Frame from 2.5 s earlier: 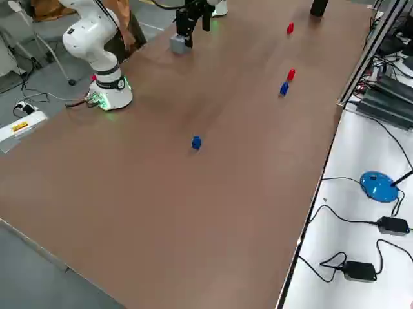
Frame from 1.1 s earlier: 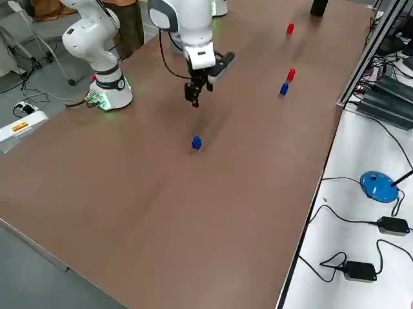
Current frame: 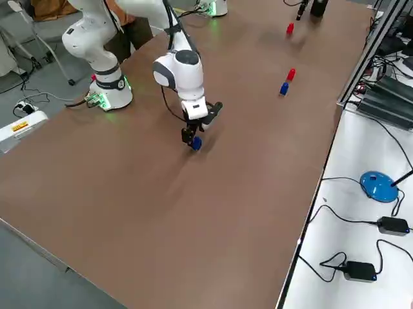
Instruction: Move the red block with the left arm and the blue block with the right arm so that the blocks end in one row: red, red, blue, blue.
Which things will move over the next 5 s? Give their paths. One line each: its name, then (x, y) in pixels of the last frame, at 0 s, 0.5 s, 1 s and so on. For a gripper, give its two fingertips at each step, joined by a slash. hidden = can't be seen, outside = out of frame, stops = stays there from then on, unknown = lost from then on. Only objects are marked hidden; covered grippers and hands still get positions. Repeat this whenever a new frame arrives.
blue block: (196, 143) (196, 143) (196, 143) (196, 143) (196, 143) (197, 142) (205, 137) (213, 132) (222, 127) (233, 121) (244, 116)
red block: (290, 28) (290, 28) (290, 28) (293, 32) (296, 36) (299, 42) (300, 48) (302, 54) (303, 59) stops
left gripper: (190, 145)/(203, 131) (192, 145)/(203, 133) (193, 144)/(203, 135) (194, 144)/(202, 137) (194, 144)/(200, 138) (195, 144)/(200, 138) (203, 138)/(208, 133) (211, 133)/(215, 128) (220, 127)/(225, 123) (232, 122)/(236, 118) (242, 117)/(247, 112)
right gripper: (297, 20)/(303, 12) (294, 23)/(299, 18) (290, 27)/(294, 23) (292, 31)/(295, 27) (296, 35)/(298, 32) (298, 41)/(301, 37) (300, 47)/(302, 44) (301, 53)/(304, 50) (302, 57)/(304, 54) stops

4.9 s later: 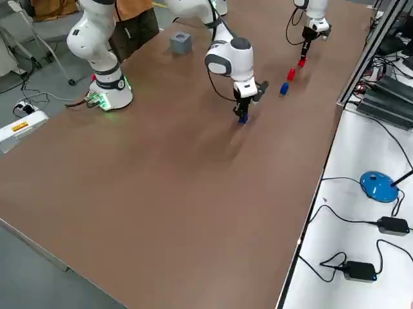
blue block: (243, 117) (251, 113) (260, 109) (268, 107) (271, 106) (272, 105) stops
left gripper: (241, 118)/(245, 113) (250, 114)/(254, 109) (258, 109)/(262, 105) (266, 106)/(270, 102) (269, 106)/(274, 100) (270, 106)/(276, 99) (270, 106)/(278, 97) (272, 94)/(282, 83) (253, 78)/(267, 65) (221, 63)/(238, 49) (195, 49)/(214, 34)

